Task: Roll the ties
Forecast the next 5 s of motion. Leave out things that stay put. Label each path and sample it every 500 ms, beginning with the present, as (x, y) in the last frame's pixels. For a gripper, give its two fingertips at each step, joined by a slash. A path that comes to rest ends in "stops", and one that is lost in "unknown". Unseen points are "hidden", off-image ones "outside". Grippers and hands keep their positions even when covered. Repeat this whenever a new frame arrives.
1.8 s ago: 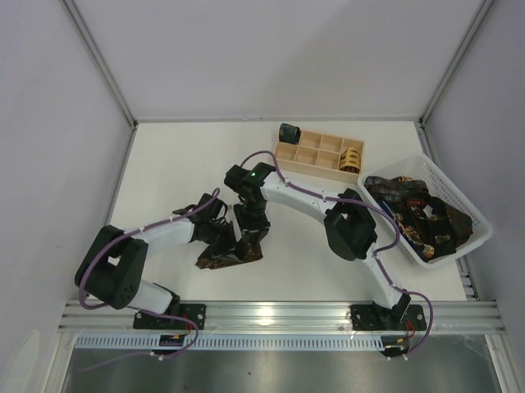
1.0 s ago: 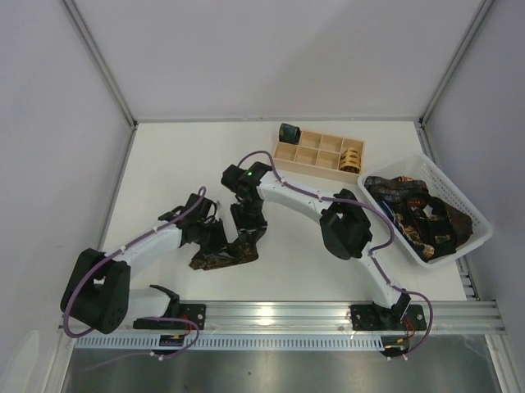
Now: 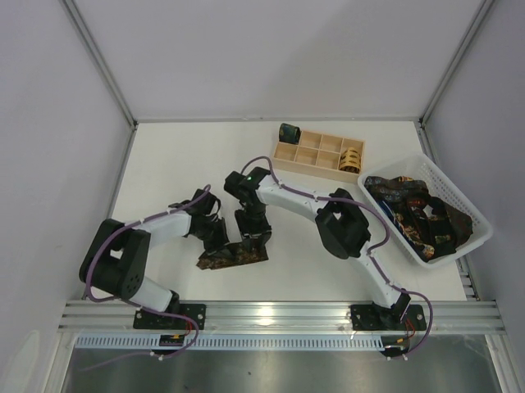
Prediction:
dark brown patterned tie: (236, 255) (245, 247) stops
robot's left gripper: (234, 257)/(234, 257) (242, 249)/(242, 249) (237, 247)/(244, 245) (235, 246)/(242, 244) (239, 237)/(249, 232) (245, 239)/(248, 237) (252, 241)/(255, 239) (249, 242)/(254, 239) (246, 236)/(251, 234) (250, 238)/(254, 236) (250, 241)/(254, 239)
robot's right gripper: (250, 251)/(260, 249) (263, 241)/(277, 240) (267, 222)/(281, 225) (271, 233)/(287, 239) (283, 230)/(289, 234) (279, 239)/(279, 239) (275, 242)/(275, 242) (276, 243)/(279, 245) (283, 241)/(295, 246) (277, 239)/(293, 248) (263, 240)/(275, 246)

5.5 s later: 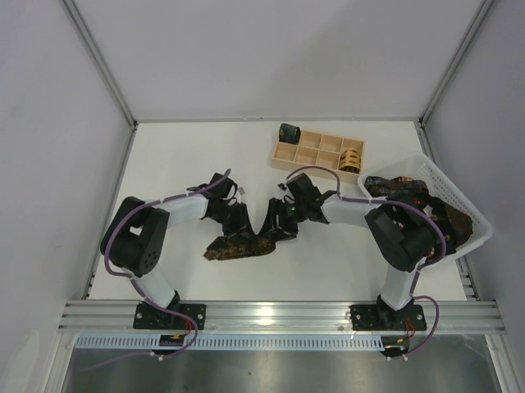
dark brown patterned tie: (242, 246) (247, 245) (249, 245) (249, 244) (249, 244) (249, 243) (247, 243) (244, 242) (258, 242) (278, 241) (296, 241)
robot's right gripper: (259, 236)/(270, 240) (262, 245)/(279, 249) (263, 249)/(280, 255) (264, 247)/(278, 253) (268, 242)/(282, 249) (272, 246)/(283, 251) (269, 246)/(276, 249) (265, 247)/(269, 247) (276, 251)/(280, 251) (296, 249)/(300, 249) (322, 244)/(326, 244)

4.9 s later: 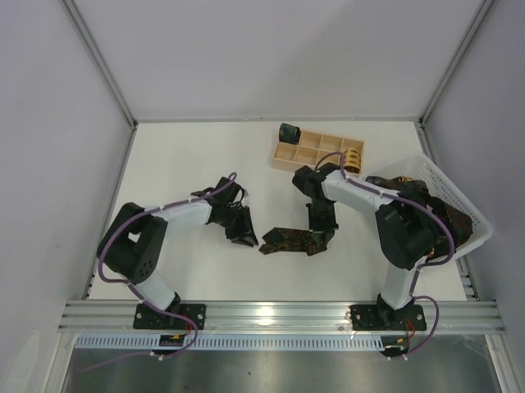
dark brown patterned tie: (295, 241) (301, 242) (307, 243) (312, 244) (315, 243) (306, 236) (309, 230) (322, 218) (320, 215) (310, 213) (297, 212)
robot's left gripper: (254, 244)/(257, 243) (280, 217)/(284, 216) (279, 240)/(283, 239) (279, 243)/(283, 242) (274, 249)/(278, 248) (269, 248)/(273, 247) (275, 234)/(278, 233) (290, 233)/(292, 232) (274, 242)/(277, 241) (269, 235)/(272, 233) (262, 230)/(264, 228)
robot's right gripper: (321, 245)/(325, 244) (315, 241)/(319, 241) (322, 238)/(326, 238) (334, 240)/(338, 239) (338, 239)/(341, 238) (325, 231)/(328, 230) (331, 225)/(334, 224) (341, 212)/(344, 211) (333, 211)/(336, 210) (320, 210)/(323, 209) (307, 215)/(310, 215)

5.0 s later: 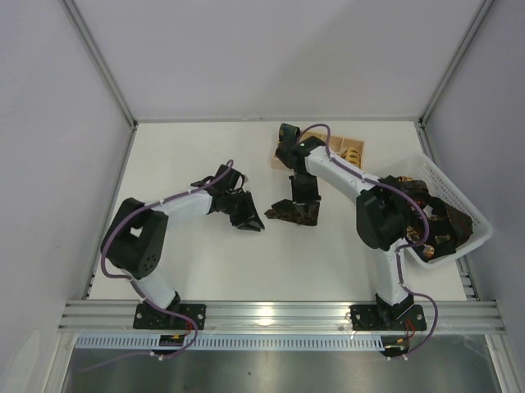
dark brown patterned tie: (296, 212) (269, 215) (279, 220) (284, 225) (281, 227) stops
robot's left gripper: (260, 229)/(263, 227) (242, 216)/(245, 214) (266, 209)/(269, 208) (272, 222)/(274, 220) (261, 227)/(263, 225) (255, 220)/(258, 219) (272, 217)/(281, 214) (277, 220)/(290, 218) (285, 224)/(299, 222) (293, 224)/(300, 223) (298, 227)/(302, 225)
robot's right gripper: (305, 216)/(308, 215) (273, 222)/(275, 223) (295, 226)/(297, 227) (307, 233)/(309, 235) (306, 238)/(309, 241) (301, 226)/(314, 239) (308, 214)/(318, 223) (308, 217)/(318, 226) (308, 222)/(319, 230) (308, 224)/(318, 232) (309, 229)/(316, 235)

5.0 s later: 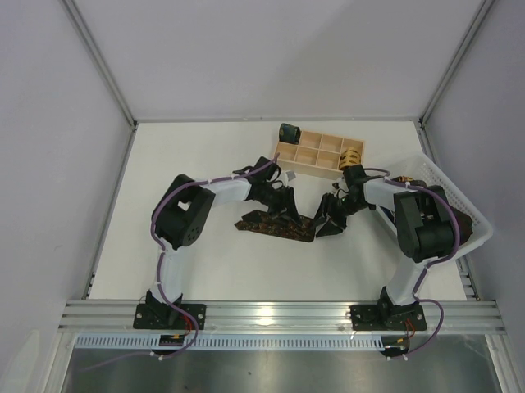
robot's left gripper: (298, 227)/(302, 226) (295, 230)/(299, 229) (295, 230)/(299, 228) (292, 232)/(297, 229) (286, 219)/(287, 219) (295, 220)/(295, 220) (293, 231)/(293, 231) stops
robot's right gripper: (309, 229)/(316, 235) (306, 223)/(309, 226) (302, 222)/(302, 222) (300, 229)/(300, 229) (298, 230)/(298, 230) (298, 230)/(298, 230) (296, 230)/(296, 230) (303, 223)/(311, 229) (299, 230)/(310, 240) (292, 230)/(299, 238) (291, 233)/(295, 238)

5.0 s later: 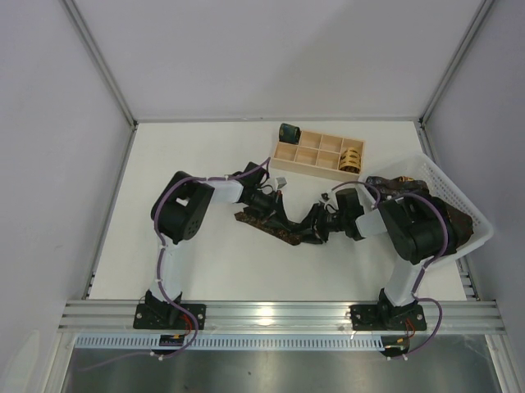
dark brown patterned tie: (273, 226) (273, 226) (306, 248) (330, 256) (326, 250) (299, 232) (293, 232) (291, 235) (290, 237) (287, 237) (276, 243)
robot's left gripper: (291, 231)/(291, 231) (290, 229)/(290, 229) (279, 231)/(279, 231) (274, 243)/(274, 243) (272, 248)/(272, 248) (290, 249)/(290, 249) (295, 243)/(295, 243) (300, 238)/(300, 238) (301, 235)/(301, 235) (295, 237)/(295, 237) (279, 224)/(279, 224)
robot's right gripper: (291, 232)/(295, 238) (294, 232)/(298, 236) (325, 254)/(332, 256) (360, 260)/(368, 260) (355, 260)/(362, 257) (310, 233)/(318, 233) (304, 236)/(312, 236) (302, 238)/(310, 238) (302, 243)/(309, 244) (303, 244)/(310, 246) (290, 245)/(296, 247)

